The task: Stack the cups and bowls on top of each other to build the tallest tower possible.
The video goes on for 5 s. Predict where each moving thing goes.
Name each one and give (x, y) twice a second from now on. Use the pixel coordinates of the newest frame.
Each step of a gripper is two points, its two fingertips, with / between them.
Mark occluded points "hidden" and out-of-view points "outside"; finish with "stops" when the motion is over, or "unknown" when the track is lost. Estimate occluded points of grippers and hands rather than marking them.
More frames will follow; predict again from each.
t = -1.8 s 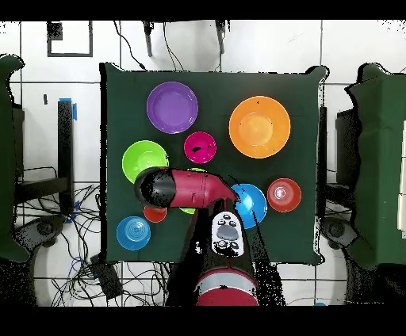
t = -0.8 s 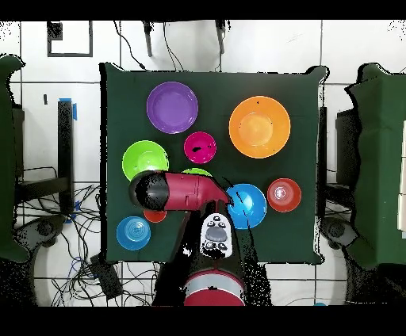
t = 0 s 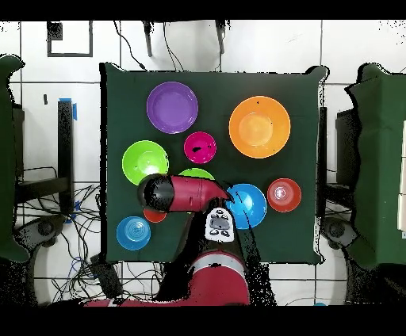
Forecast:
gripper: (168, 185)/(180, 185) (167, 190)/(179, 190) (167, 191)/(179, 192) (167, 191)/(179, 192) (168, 194)/(179, 194) (168, 195)/(179, 196) (168, 194)/(179, 195) (168, 192)/(179, 193) (167, 191)/(179, 191) (167, 191)/(179, 192) (174, 188)/(175, 188)

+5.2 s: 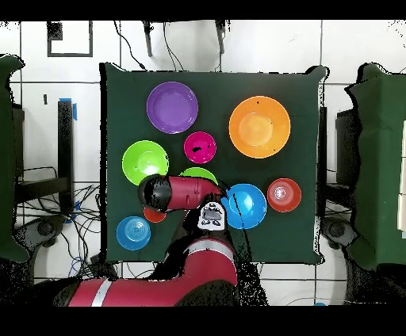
lime green bowl: (197, 190) (197, 190) (197, 186) (195, 181) (194, 183) (197, 182) (199, 181) (198, 182) (200, 177) (203, 169) (207, 163)
gripper: (174, 188)/(175, 188) (174, 187)/(175, 187) (174, 182)/(174, 182) (171, 181)/(171, 181) (170, 183)/(170, 183) (172, 181)/(172, 181) (175, 178)/(175, 178) (176, 179)/(176, 179) (177, 173)/(177, 173) (180, 165)/(180, 165) (184, 158)/(184, 158)

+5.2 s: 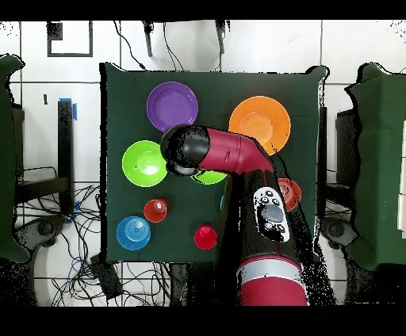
lime green bowl: (209, 161) (214, 159) (219, 158) (219, 157) (215, 156) (215, 154) (219, 151) (225, 151) (229, 156) (228, 155) (227, 153)
gripper: (186, 155)/(186, 155) (192, 151)/(192, 151) (198, 150)/(198, 150) (197, 152)/(197, 152) (192, 150)/(192, 150) (191, 149)/(191, 149) (197, 142)/(197, 142) (207, 142)/(207, 142) stops

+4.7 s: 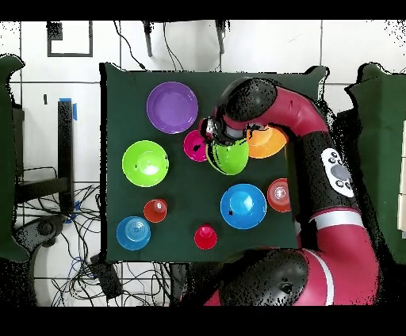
lime green bowl: (227, 154) (226, 152) (229, 148) (232, 145) (237, 150) (241, 158) (239, 163) (232, 167) (223, 173) (212, 183) (204, 193)
gripper: (208, 143)/(208, 143) (208, 144)/(208, 144) (210, 142)/(210, 142) (214, 134)/(214, 134) (222, 141)/(222, 141) (228, 150)/(228, 150) (229, 154)/(229, 154) (225, 159)/(225, 159) (218, 164)/(218, 164) (205, 175)/(205, 175) (198, 182)/(198, 182)

